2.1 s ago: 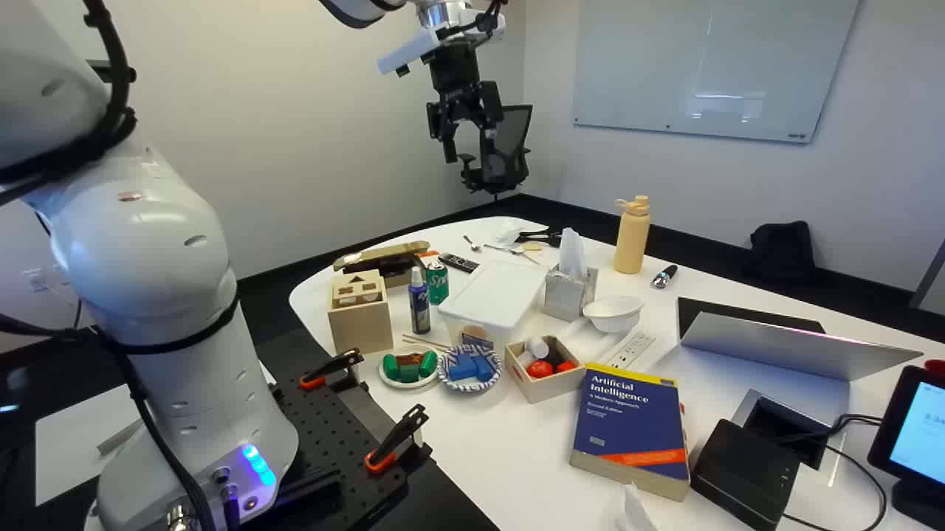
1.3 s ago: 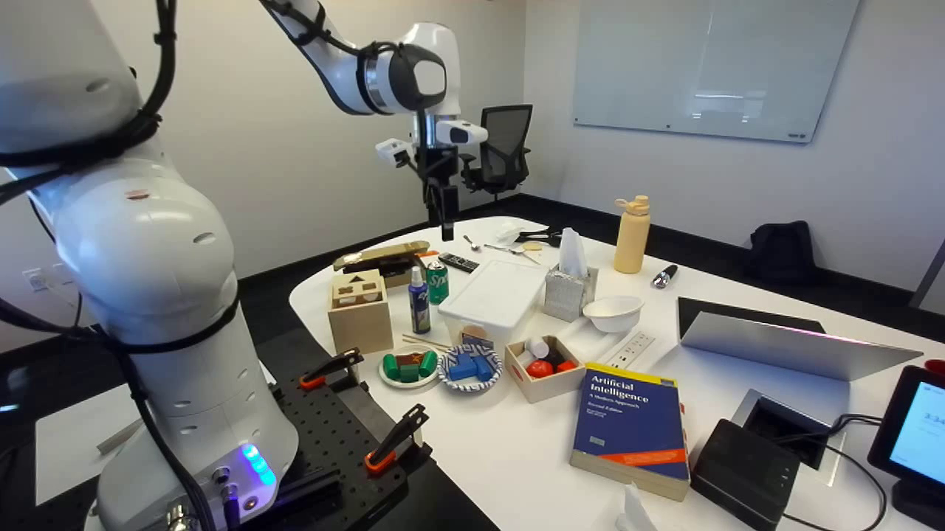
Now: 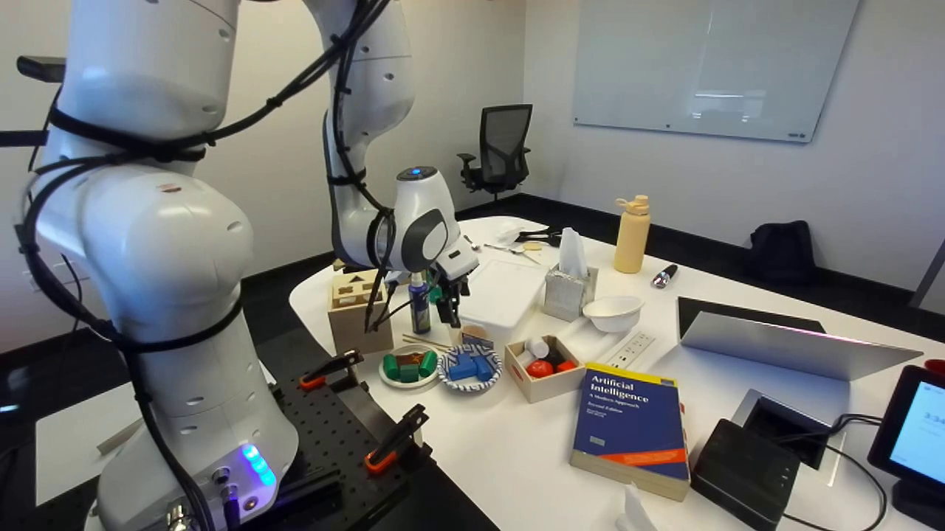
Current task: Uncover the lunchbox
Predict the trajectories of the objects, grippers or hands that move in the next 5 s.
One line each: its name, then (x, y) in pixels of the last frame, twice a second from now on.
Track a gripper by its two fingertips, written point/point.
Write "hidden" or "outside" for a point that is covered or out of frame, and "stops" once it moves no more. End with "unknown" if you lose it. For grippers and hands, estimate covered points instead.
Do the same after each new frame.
gripper: (458, 324)/(466, 295) (458, 315)/(468, 287) (459, 312)/(470, 284) (461, 319)/(473, 291) (465, 325)/(477, 297) (466, 331)/(479, 303) (464, 337)/(478, 309) (472, 326)/(478, 313) (471, 325)/(477, 313) (461, 322)/(466, 311) (458, 321)/(462, 309)

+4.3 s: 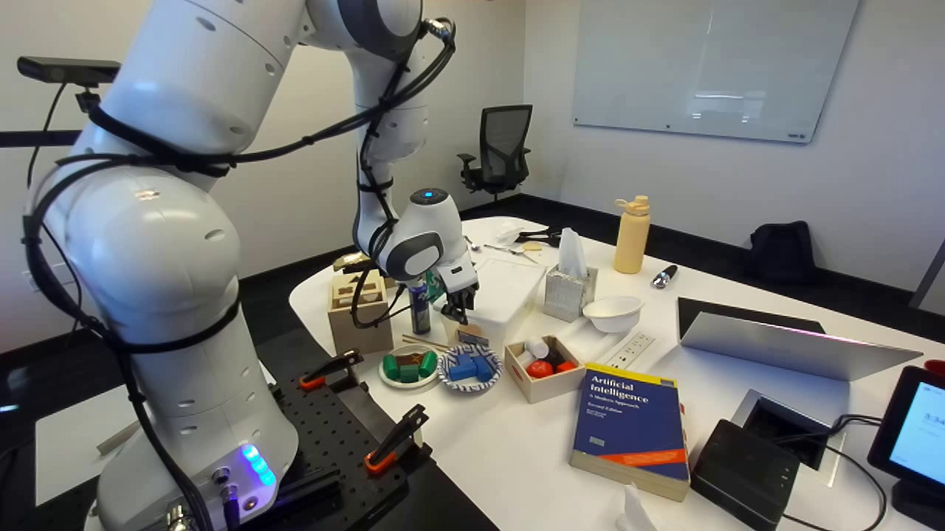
white lunchbox lid: (493, 288) (486, 283) (480, 278) (478, 273) (483, 279) (483, 279) (483, 279) (483, 279) (486, 276) (491, 272) (495, 268)
gripper: (466, 322)/(471, 311) (458, 322)/(463, 310) (457, 313)/(460, 302) (467, 295)/(469, 284) (474, 286)/(477, 275) (462, 301)/(466, 283) (460, 309)/(467, 283) (463, 312)/(469, 286) (467, 308)/(472, 282) (468, 301)/(473, 275) (468, 299)/(472, 273)

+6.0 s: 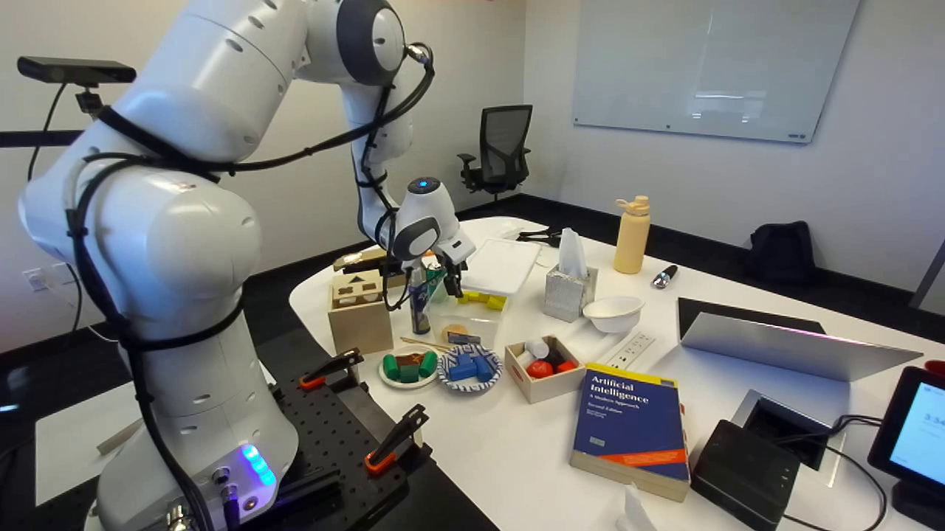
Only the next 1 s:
gripper: (461, 295)/(465, 270) (460, 284)/(462, 259) (447, 248)/(443, 228)

